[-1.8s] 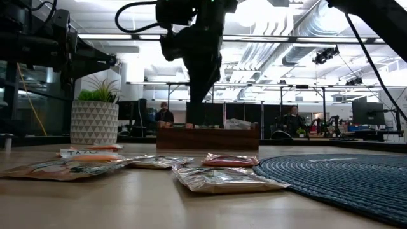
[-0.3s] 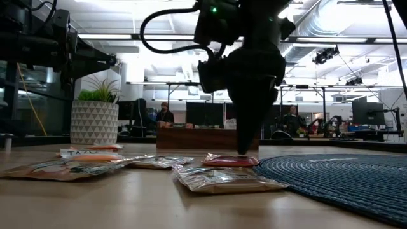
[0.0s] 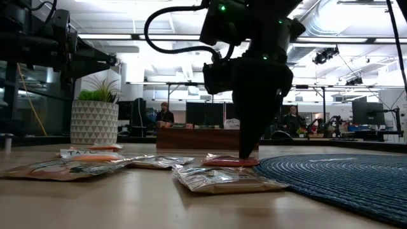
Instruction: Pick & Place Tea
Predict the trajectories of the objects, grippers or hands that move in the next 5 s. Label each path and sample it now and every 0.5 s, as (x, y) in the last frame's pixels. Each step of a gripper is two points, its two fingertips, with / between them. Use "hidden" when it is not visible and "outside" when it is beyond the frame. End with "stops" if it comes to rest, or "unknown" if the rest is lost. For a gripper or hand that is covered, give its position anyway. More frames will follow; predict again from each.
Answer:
red tea packet: (230, 160) (232, 160) (235, 156) (218, 148) (189, 122) (177, 100) (176, 118) (177, 128) stops
robot's right gripper: (244, 161)/(244, 161) (254, 180)/(255, 178) (255, 180)/(255, 180) (228, 156)/(228, 156) (197, 105)/(197, 105) (183, 90)/(183, 90) (186, 108)/(186, 108) (185, 121)/(185, 120) (182, 124)/(185, 120) (171, 114)/(175, 111) (189, 103)/(186, 110)

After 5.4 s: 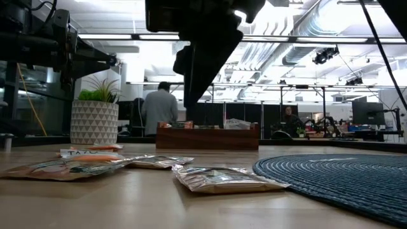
brown foil tea packet: (228, 179) (228, 179) (223, 177) (218, 174) (227, 171) (223, 165) (215, 154) (208, 133) (206, 140) (205, 147) (203, 153)
robot's right gripper: (197, 97)/(190, 107) (225, 155)/(212, 159) (239, 199)/(228, 193) (240, 204)/(239, 203) (228, 186)/(228, 186) (224, 147)/(224, 147) (215, 129)/(215, 129) (211, 92)/(211, 92) (208, 100)/(208, 100) (207, 135)/(207, 135) (209, 156)/(208, 154)

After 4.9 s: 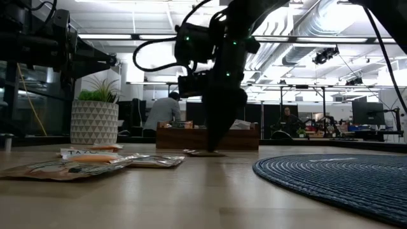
brown foil tea packet: (204, 153) (199, 153) (197, 150) (203, 142) (206, 126) (207, 118) (207, 121) (207, 124) (206, 128) (204, 130) (204, 131)
robot's right gripper: (210, 152)/(209, 151) (211, 169)/(210, 168) (211, 169)/(211, 169) (203, 135)/(203, 135) (206, 111)/(206, 111) (211, 113)/(211, 113) (210, 118)/(210, 118) (210, 120)/(210, 120) (208, 125)/(208, 124) (205, 127)/(207, 122) (201, 118)/(202, 113)

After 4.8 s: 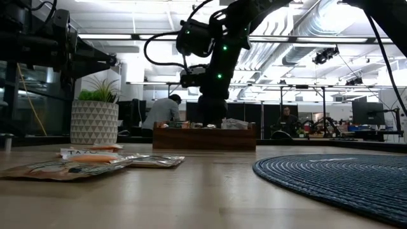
brown foil tea packet: (152, 162) (152, 162) (152, 162) (152, 162) (151, 161) (149, 160) (148, 157) (153, 155) (171, 136) (196, 112) (210, 112)
robot's right gripper: (205, 125)/(206, 120) (185, 105)/(186, 103) (169, 98)/(172, 102) (159, 124)/(166, 131) (160, 161)/(170, 163) (175, 189)/(183, 185) (180, 191)/(183, 190) (177, 173)/(177, 173) (180, 127)/(180, 127) (207, 94)/(207, 94) (213, 103)/(213, 103)

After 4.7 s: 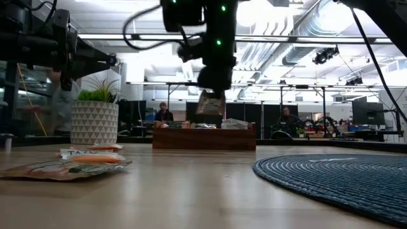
brown foil tea packet: (211, 104) (209, 117) (207, 127) stops
robot's left gripper: (107, 60)/(108, 52) (107, 60)/(108, 52) (107, 60)/(108, 52) (107, 60)/(108, 52) (107, 60)/(108, 52) (107, 60)/(108, 52) (107, 60)/(108, 52) (107, 60)/(108, 52) (107, 60)/(108, 52) (108, 59)/(108, 50) (99, 59)/(93, 48)
robot's right gripper: (218, 95)/(218, 95) (211, 106)/(211, 106) (211, 118)/(211, 118) (209, 125)/(209, 125) (209, 127)/(209, 121) (202, 106)/(203, 102) (181, 85)/(183, 93) (181, 77)/(184, 88) (160, 55)/(166, 68) (155, 54)/(167, 70) (156, 56)/(171, 71)

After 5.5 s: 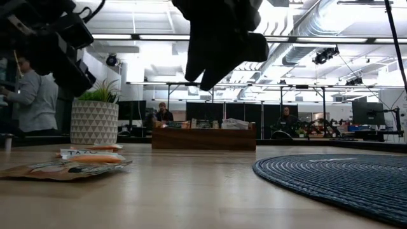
brown foil tea packet: (66, 170) (66, 170) (66, 170) (64, 166) (79, 165) (85, 164) (85, 164) (86, 165) (86, 167) (96, 162) (139, 134)
robot's left gripper: (87, 76)/(78, 65) (53, 74)/(39, 55) (45, 117)/(18, 109) (53, 151)/(30, 150) (62, 172)/(46, 176) (69, 169)/(54, 172) (72, 167)/(57, 170) (72, 167)/(57, 170) (71, 165)/(57, 168) (76, 99)/(62, 94) (67, 97)/(56, 90)
robot's right gripper: (191, 77)/(204, 87) (216, 86)/(227, 93) (222, 81)/(232, 87) (216, 67)/(228, 78) (195, 59)/(220, 77) (148, 110)/(182, 129) (118, 142)/(167, 169) (108, 156)/(143, 175) (140, 174)/(140, 174) (157, 169)/(157, 169) (213, 90)/(213, 90)

